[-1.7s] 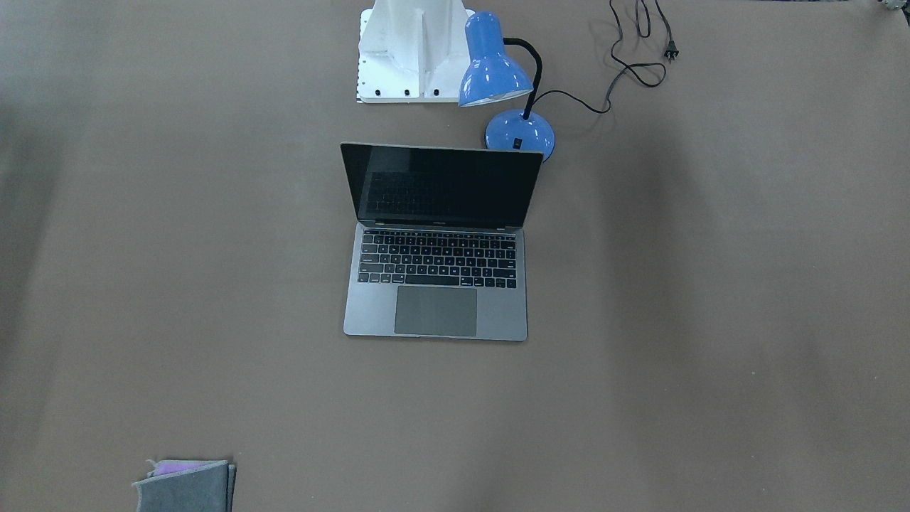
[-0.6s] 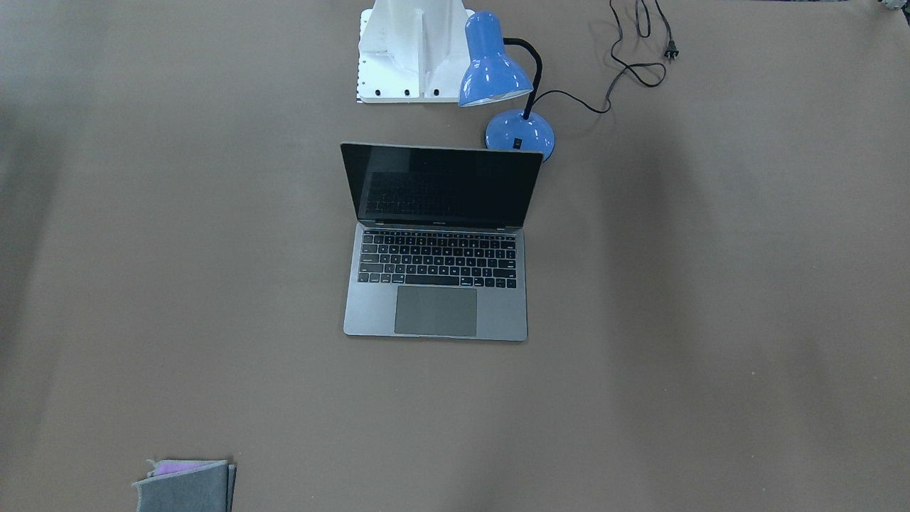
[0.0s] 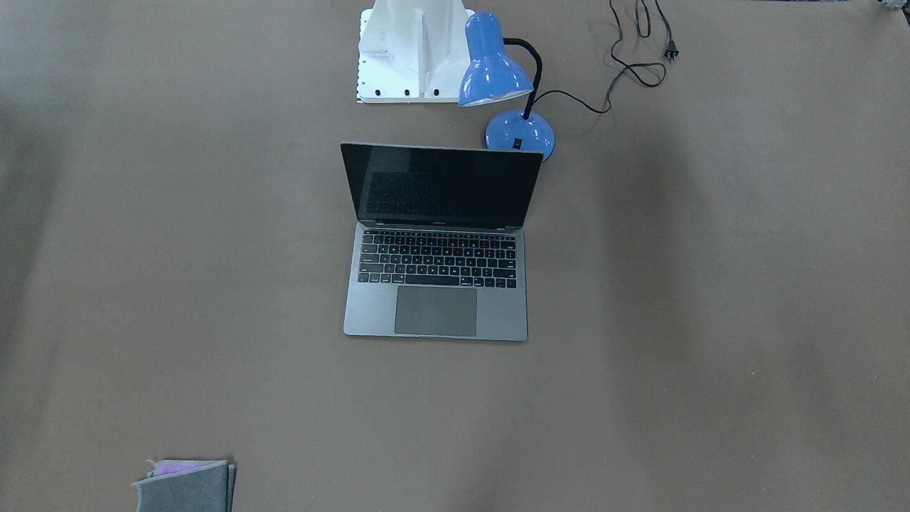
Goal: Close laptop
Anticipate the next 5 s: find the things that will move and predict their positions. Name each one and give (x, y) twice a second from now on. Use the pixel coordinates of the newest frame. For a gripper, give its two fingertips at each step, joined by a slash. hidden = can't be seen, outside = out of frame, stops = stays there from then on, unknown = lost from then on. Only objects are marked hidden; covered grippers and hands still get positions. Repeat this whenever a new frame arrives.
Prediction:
robot's left gripper: outside outside outside outside/(902, 232) (831, 247)/(780, 242) (698, 235)/(668, 233) (621, 206)/(621, 206) (575, 173)/(575, 173) (554, 151)/(554, 151) (538, 145)/(538, 145) (521, 142)/(521, 142)
robot's right gripper: outside outside outside outside (23, 259)/outside (169, 203)/(133, 206) (230, 152)/(230, 152) (268, 119)/(268, 119) (292, 103)/(292, 103) (319, 100)/(319, 100) (351, 124)/(351, 124)

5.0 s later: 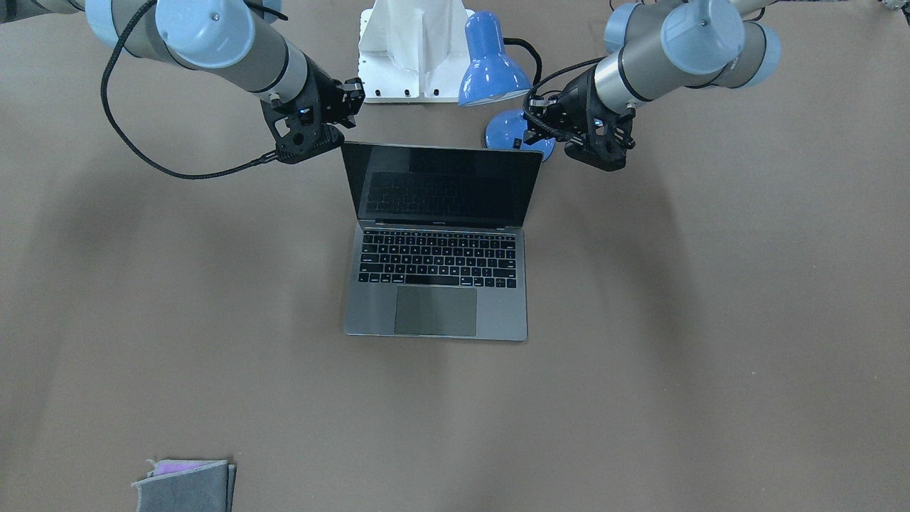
silver laptop: (439, 242) (439, 242) (439, 246) (438, 255) (437, 269) (437, 278) stops
robot's left gripper: (521, 142)/(521, 142) (503, 139)/(503, 139) (493, 147)/(493, 147) (492, 174)/(492, 174) (497, 213)/(497, 213) (487, 240)/(487, 240) (481, 273)/(481, 273) (488, 300)/(488, 300) (487, 315)/(487, 315) (478, 317)/(478, 317) (475, 317)/(475, 317)
robot's right gripper: (351, 124)/(351, 124) (366, 137)/(366, 137) (357, 155)/(357, 155) (358, 173)/(358, 173) (363, 194)/(363, 194) (364, 241)/(364, 241) (371, 273)/(371, 273) (367, 306)/(367, 306) (374, 318)/(374, 318) (378, 322)/(378, 322) (379, 331)/(379, 331)

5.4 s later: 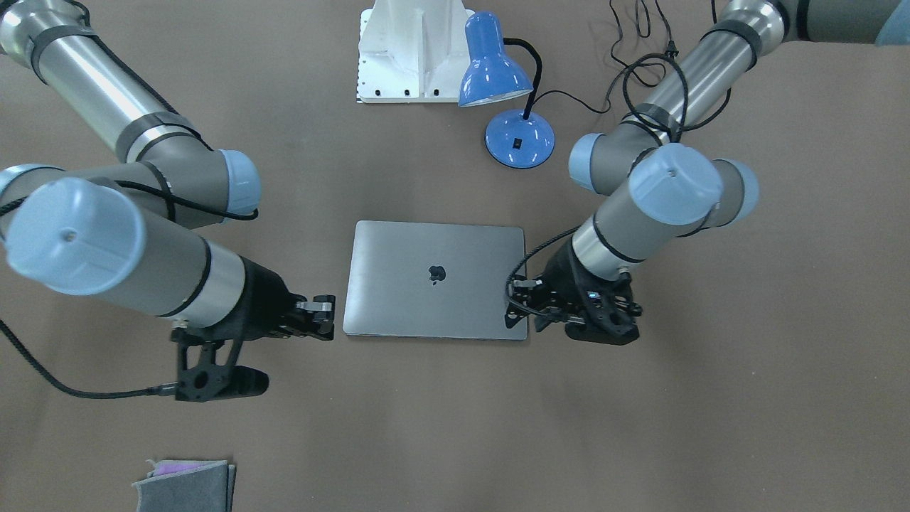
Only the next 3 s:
robot's left gripper: (527, 329)/(511, 327) (713, 322)/(663, 319) (878, 253)/(817, 247) outside outside stops
robot's right gripper: (329, 335)/(328, 335) (182, 332)/(146, 333) (11, 299)/outside outside outside outside outside

